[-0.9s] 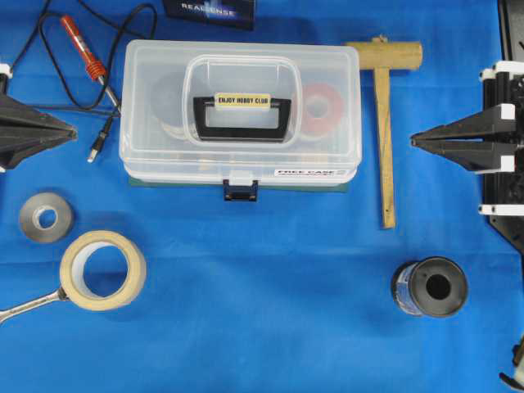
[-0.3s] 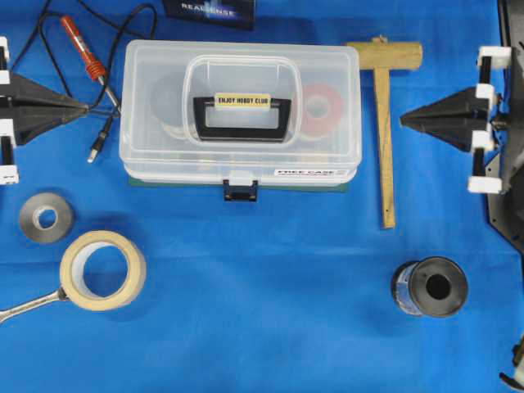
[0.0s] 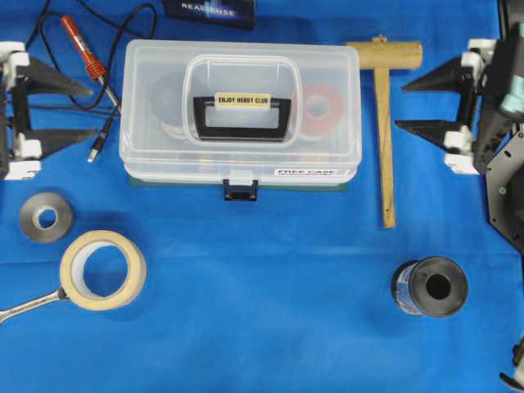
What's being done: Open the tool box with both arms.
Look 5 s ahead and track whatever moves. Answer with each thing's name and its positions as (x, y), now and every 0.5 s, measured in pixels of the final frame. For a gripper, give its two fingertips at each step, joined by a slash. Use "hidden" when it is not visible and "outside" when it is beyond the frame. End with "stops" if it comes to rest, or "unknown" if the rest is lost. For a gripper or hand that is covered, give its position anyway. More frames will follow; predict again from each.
translucent plastic tool box: (241, 112) (241, 112) (241, 112) (240, 109) (240, 104) (240, 99) (241, 95) (241, 91) stops
robot's left gripper: (92, 90)/(99, 138) (115, 91)/(125, 137) (122, 90)/(131, 137) (120, 85)/(130, 132) (107, 56)/(121, 106) (100, 29)/(118, 80) outside/(120, 48) outside/(131, 23) outside outside outside
robot's right gripper: (396, 128)/(409, 81) (379, 139)/(393, 92) (357, 143)/(368, 95) (354, 142)/(366, 94) (363, 129)/(375, 77) (368, 107)/(384, 55) (371, 71)/(393, 20) (370, 36)/outside (365, 3)/outside outside outside

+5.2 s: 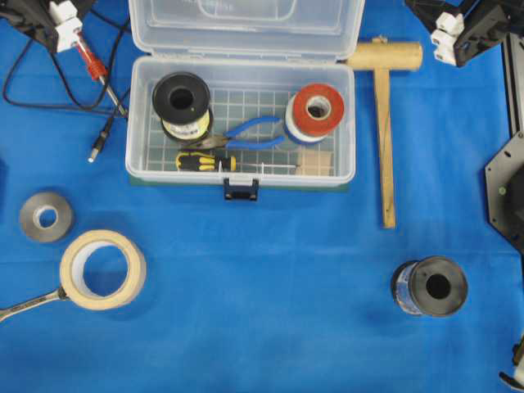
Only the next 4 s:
robot's left gripper: outside outside (113, 61)/(124, 114) (113, 109)/(114, 165) (75, 118)/(75, 173) (70, 129)/(68, 183) stops
robot's right gripper: outside (403, 12)/outside (366, 124)/(379, 71) (367, 170)/(371, 114) (410, 174)/(414, 118) (415, 180)/(418, 126) stops

